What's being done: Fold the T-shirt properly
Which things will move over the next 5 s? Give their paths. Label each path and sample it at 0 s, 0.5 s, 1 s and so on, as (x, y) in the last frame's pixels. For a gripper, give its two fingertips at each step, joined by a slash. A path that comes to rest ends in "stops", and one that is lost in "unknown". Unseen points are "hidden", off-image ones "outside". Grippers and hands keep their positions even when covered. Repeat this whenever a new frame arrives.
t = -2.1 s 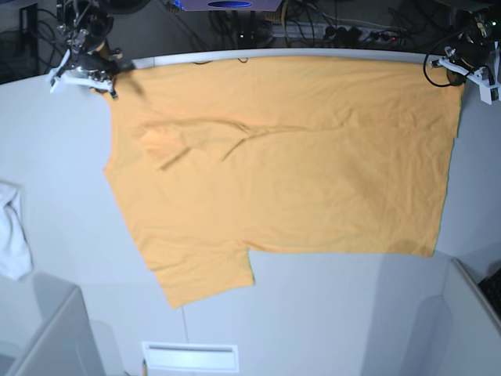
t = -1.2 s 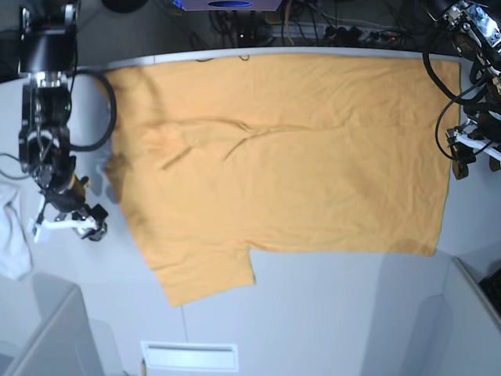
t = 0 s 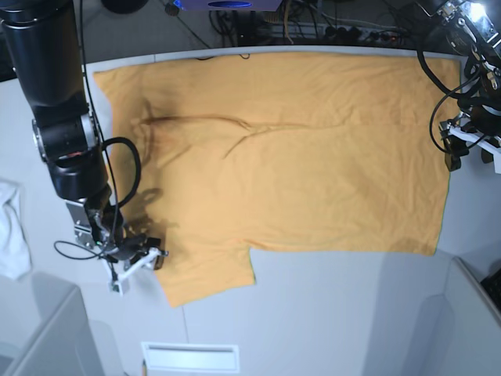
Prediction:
yellow T-shirt: (276, 160) (276, 160) (276, 160) (276, 160) (276, 160) (276, 158) (277, 157) (277, 157) (279, 154) (279, 143) (279, 123)
robot's left gripper: (480, 162)/(449, 168) (485, 156)/(455, 164) (480, 223)/(453, 232) (459, 239)/(434, 252) (446, 237)/(420, 246) (428, 238)/(427, 238) (440, 228)/(439, 228) (449, 249)/(448, 250) (452, 231)/(451, 231) (460, 203)/(458, 203) (463, 161)/(462, 161)
robot's right gripper: (157, 270)/(140, 266) (160, 265)/(147, 263) (154, 262)/(153, 261) (152, 260)/(152, 260) (154, 260)/(153, 260) (154, 259)/(153, 259) (148, 263)/(148, 263) (147, 278)/(146, 278) (123, 255)/(123, 255) (100, 230)/(99, 230) (98, 188)/(98, 188)

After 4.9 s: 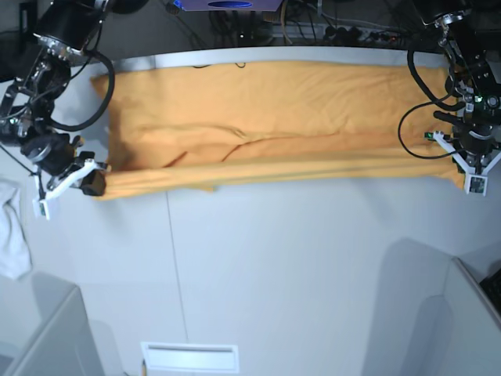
yellow T-shirt: (279, 124) (278, 119) (278, 117) (278, 117) (278, 117) (278, 134) (278, 147) (277, 149) (277, 150) (290, 149) (301, 149)
robot's left gripper: (462, 170)/(461, 169) (454, 128)/(453, 128) (453, 118)/(452, 118) (479, 117)/(452, 117) (444, 123)/(444, 123) (440, 135)/(440, 135) (449, 169)/(449, 169) outside/(480, 153) (468, 136)/(441, 154) (438, 153)/(429, 157) (467, 170)/(465, 171)
robot's right gripper: (96, 198)/(95, 198) (107, 155)/(107, 155) (113, 133)/(112, 133) (95, 139)/(79, 134) (125, 144)/(125, 144) (120, 146)/(120, 146) (109, 189)/(109, 189) (118, 182)/(118, 182) (123, 172)/(123, 172) (122, 171)/(122, 171) (127, 173)/(127, 173)

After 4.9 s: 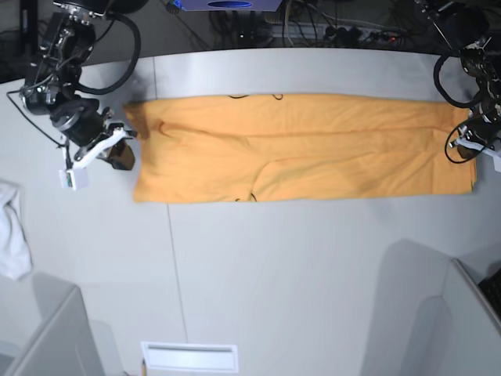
yellow T-shirt: (302, 148) (298, 152) (282, 151) (263, 150) (259, 150) (259, 150) (259, 150) (259, 150) (259, 150) (252, 154) (234, 163)
robot's left gripper: (462, 159)/(460, 160) (448, 169)/(446, 170) (401, 169)/(398, 169) (317, 168)/(315, 168) (294, 166)/(292, 165) (297, 160)/(290, 159) (253, 162)/(218, 151) (398, 171)/(398, 171) (445, 150)/(445, 151) (409, 157)/(409, 157) (340, 151)/(340, 151)
robot's right gripper: (126, 173)/(126, 173) (126, 179)/(126, 179) (126, 179)/(126, 179) (126, 179)/(126, 179) (126, 179)/(126, 179) (126, 179)/(126, 179) (126, 181)/(126, 181) (123, 175)/(102, 164) (148, 159)/(129, 149) (181, 153)/(163, 146) (141, 167)/(139, 167)

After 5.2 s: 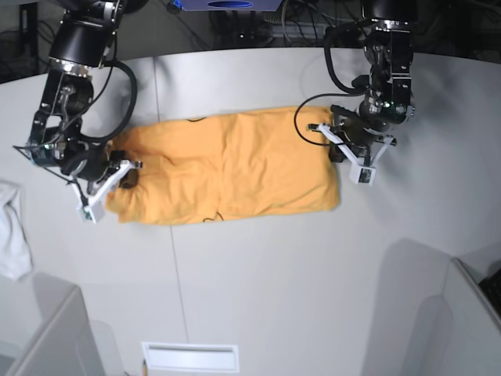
yellow T-shirt: (227, 167) (254, 168) (276, 165) (286, 161) (285, 160) (285, 160) (285, 160) (292, 159) stops
robot's left gripper: (330, 159)/(329, 159) (348, 169)/(348, 169) (347, 158)/(347, 158) (347, 155)/(347, 155) (363, 140)/(363, 140) (446, 130)/(446, 130) (452, 128)/(452, 128) (448, 126)/(448, 126) (439, 130)/(439, 130) (450, 135)/(450, 135) (448, 141)/(448, 141)
robot's right gripper: (133, 189)/(131, 189) (202, 199)/(200, 200) (277, 183)/(275, 184) (297, 173)/(295, 173) (330, 168)/(305, 174) (252, 198)/(252, 198) (240, 193)/(240, 193) (291, 188)/(291, 188) (349, 196)/(349, 196) (306, 193)/(306, 193) (347, 163)/(347, 163)

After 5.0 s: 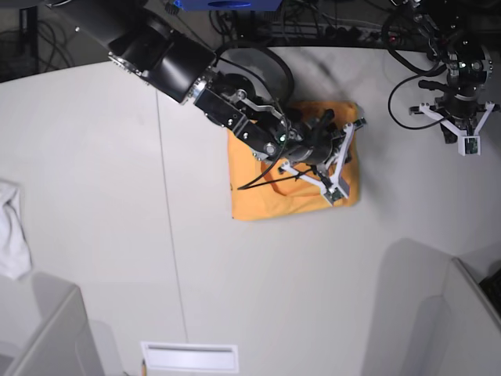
yellow T-shirt: (294, 158) (294, 158) (296, 157) (301, 154) (301, 154) (301, 154) (301, 154) (305, 152) (310, 150) stops
robot's left gripper: (448, 141)/(448, 141) (449, 140)/(449, 140) (448, 143)/(448, 143) (472, 134)/(472, 134) (496, 112)/(496, 112) (496, 112)/(495, 112) (496, 112)/(495, 112) (495, 112)/(495, 112) (453, 133)/(453, 133) (419, 187)/(388, 177) (365, 178)/(327, 165)
robot's right gripper: (347, 163)/(347, 163) (238, 192)/(238, 192) (280, 135)/(280, 135) (301, 150)/(301, 150) (376, 126)/(357, 143) (352, 121)/(333, 143) (343, 132)/(342, 132) (364, 140)/(363, 140) (372, 142)/(358, 153) (267, 193)/(249, 197) (263, 190)/(245, 194)

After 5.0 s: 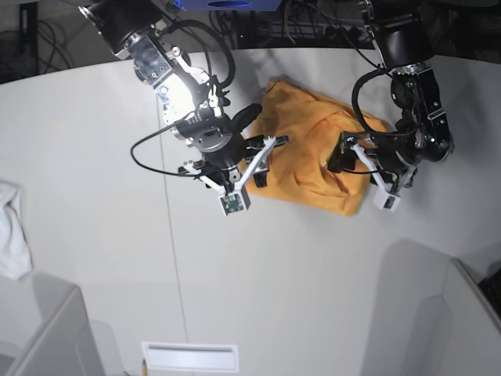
yellow T-shirt: (311, 148) (300, 144) (273, 140) (251, 139) (247, 146) (248, 150) stops
robot's left gripper: (365, 178)/(327, 165) (331, 168)/(327, 164) (289, 196)/(287, 190) (245, 181)/(244, 175) (247, 190)/(246, 184) (250, 226)/(243, 185) (339, 249)/(339, 248) (409, 155)/(408, 155) (358, 24)/(358, 24) outside outside
robot's right gripper: (263, 190)/(245, 194) (179, 202)/(162, 199) (127, 149)/(115, 141) (144, 124)/(132, 115) (142, 121)/(131, 112) (143, 121)/(131, 112) (122, 142)/(121, 142) (98, 139)/(98, 139) (93, 52)/(93, 52) outside outside

